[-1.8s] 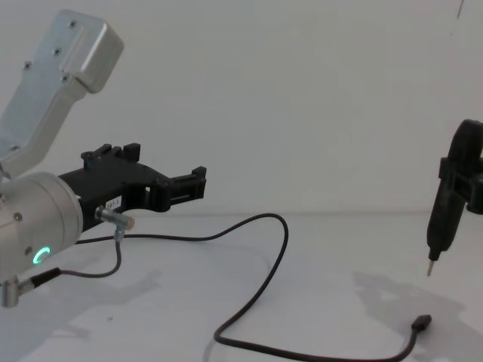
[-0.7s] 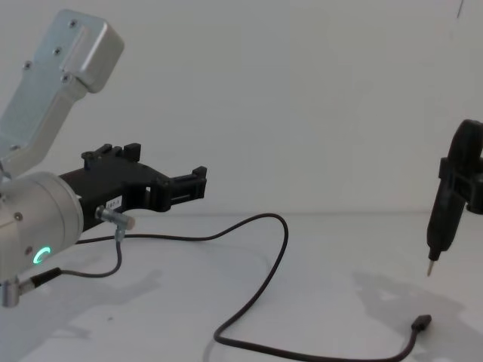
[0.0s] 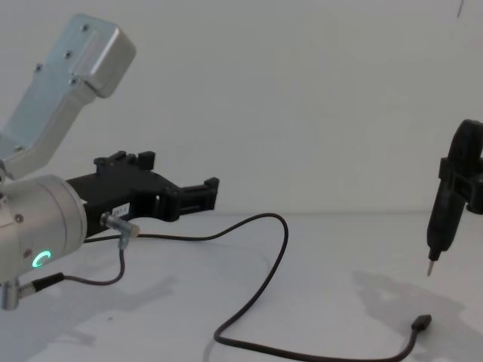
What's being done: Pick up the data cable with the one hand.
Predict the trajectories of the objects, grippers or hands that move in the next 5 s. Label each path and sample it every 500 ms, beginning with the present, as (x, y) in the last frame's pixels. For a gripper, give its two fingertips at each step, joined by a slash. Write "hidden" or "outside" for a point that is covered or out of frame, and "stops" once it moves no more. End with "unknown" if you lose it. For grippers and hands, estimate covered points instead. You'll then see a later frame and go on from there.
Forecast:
black data cable: (264, 287) (264, 287) (264, 287) (264, 287) (264, 287) (264, 287) (264, 287) (264, 287) (259, 286) (254, 285) (260, 279)
black voltage tester pen: (454, 190) (454, 190) (454, 190) (454, 190) (454, 190) (454, 190) (454, 190) (454, 190) (455, 188) (456, 186) (464, 144)
left gripper: (149, 160)/(213, 191) (180, 184)/(240, 222) (221, 214)/(277, 266) (266, 261)/(320, 333) (278, 296)/(331, 360) (290, 310)/(343, 360) (301, 324)/(347, 360) (312, 339)/(336, 360) (315, 343)/(330, 360) (316, 344)/(327, 360) (318, 321)/(328, 338)
right gripper: (445, 170)/(464, 167) (445, 170)/(464, 167) (445, 170)/(464, 167) (445, 170)/(464, 167) (445, 170)/(464, 167) (445, 170)/(464, 167) (445, 170)/(464, 167) (445, 170)/(464, 167) (446, 168)/(465, 165) (448, 166)/(466, 162) (459, 123)/(475, 121)

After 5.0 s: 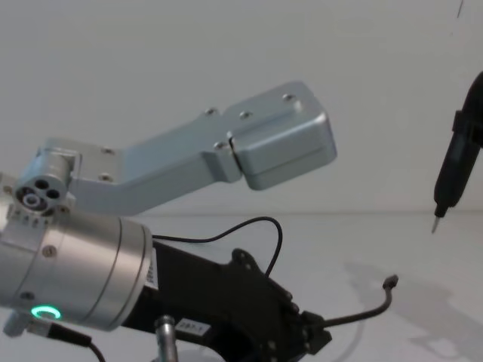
black data cable: (260, 279) (264, 263) (265, 257) stops
black voltage tester pen: (464, 144) (458, 146) (451, 145) (450, 123) (449, 124) (449, 125) stops
left gripper: (318, 321)/(328, 338) (321, 290)/(328, 306) (322, 279)/(328, 296) (322, 275)/(328, 292) stops
right gripper: (459, 123)/(475, 121) (452, 123)/(469, 122) (446, 121)/(462, 121) (445, 97)/(460, 98) (444, 99)/(460, 99) (443, 100)/(459, 101) (442, 101)/(458, 102) (441, 100)/(457, 101) stops

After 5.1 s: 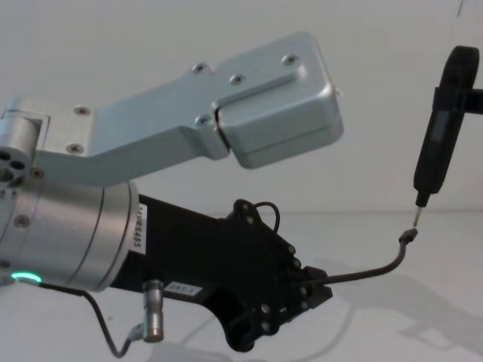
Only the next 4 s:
black voltage tester pen: (445, 124) (447, 132) (445, 131) (440, 130) (437, 130) (437, 132) (438, 134) (436, 137) (435, 140)
right gripper: (439, 99)/(455, 100) (441, 106)/(457, 107) (439, 104)/(455, 105) (435, 104)/(450, 104) (431, 104)/(447, 105) (431, 106)/(447, 106) (432, 108)/(448, 109) (430, 111)/(446, 112) (428, 113)/(444, 114)

